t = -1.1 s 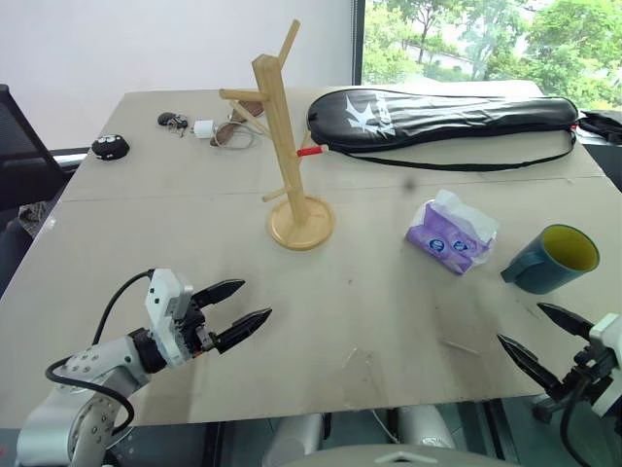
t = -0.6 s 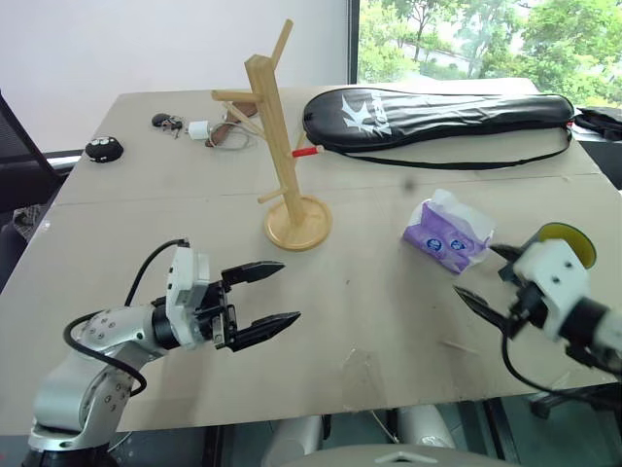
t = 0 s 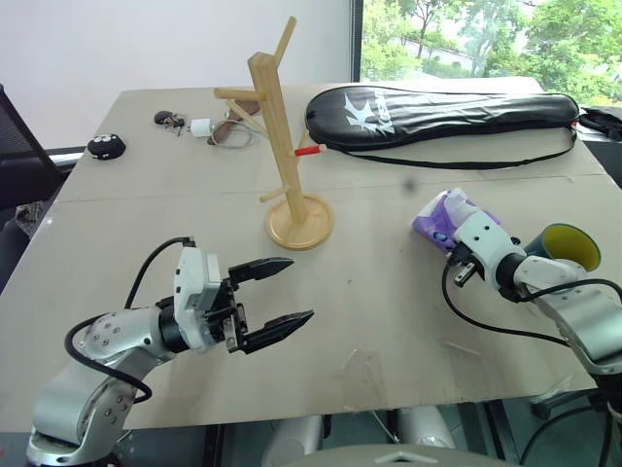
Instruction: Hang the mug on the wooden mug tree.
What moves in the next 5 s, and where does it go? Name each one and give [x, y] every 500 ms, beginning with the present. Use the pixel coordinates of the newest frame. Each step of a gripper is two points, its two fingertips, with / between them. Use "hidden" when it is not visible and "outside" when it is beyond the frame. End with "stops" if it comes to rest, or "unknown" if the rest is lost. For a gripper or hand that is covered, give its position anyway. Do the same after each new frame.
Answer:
purple and white tissue pack: [454, 225] [428, 247] [437, 254] [440, 255] [478, 238] [541, 209] [604, 179] [613, 217] [612, 243] stops
left gripper: [294, 261]/[314, 311] [290, 255]/[312, 304] [290, 257]/[312, 304] [294, 257]/[316, 304] [300, 255]/[322, 305] [308, 253]/[327, 307] [316, 251]/[331, 309] [319, 240]/[335, 293] [321, 235]/[335, 285] [320, 245]/[331, 298] [318, 255]/[327, 309]
right gripper: [448, 233]/[435, 240] [428, 258]/[423, 267] [441, 256]/[432, 277] [445, 245]/[429, 284] outside outside outside outside [609, 257]/[587, 268] [561, 269]/[528, 276] [521, 278]/[481, 282]

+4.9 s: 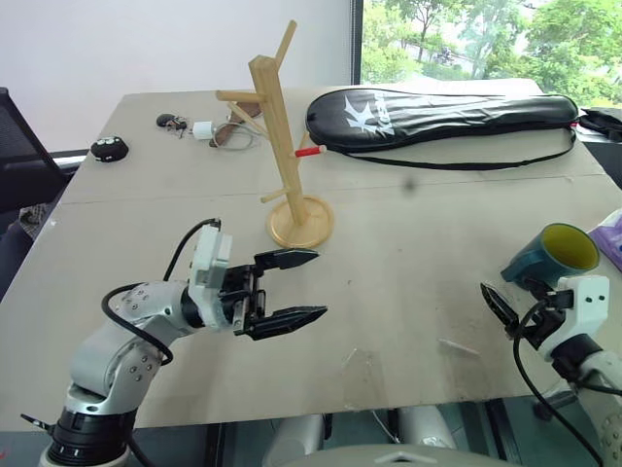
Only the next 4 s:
teal mug with yellow interior: [552, 259] [554, 256] [554, 256] [510, 214] [456, 161] [370, 132] [346, 127] [326, 137] [314, 161]
left gripper: [319, 254]/[328, 308] [313, 259]/[323, 312] [314, 255]/[326, 309] [297, 246]/[313, 295] [275, 235]/[298, 278] [249, 224]/[282, 270] [230, 218]/[268, 258] [205, 241]/[239, 281] [196, 259]/[229, 301]
right gripper: [523, 278]/[481, 283] [513, 275]/[479, 279] [514, 270]/[481, 269] [467, 239]/[454, 241] [416, 201]/[410, 207] [348, 179]/[342, 185] [329, 176]/[324, 182] [317, 181]/[311, 187] [310, 191]/[303, 197]

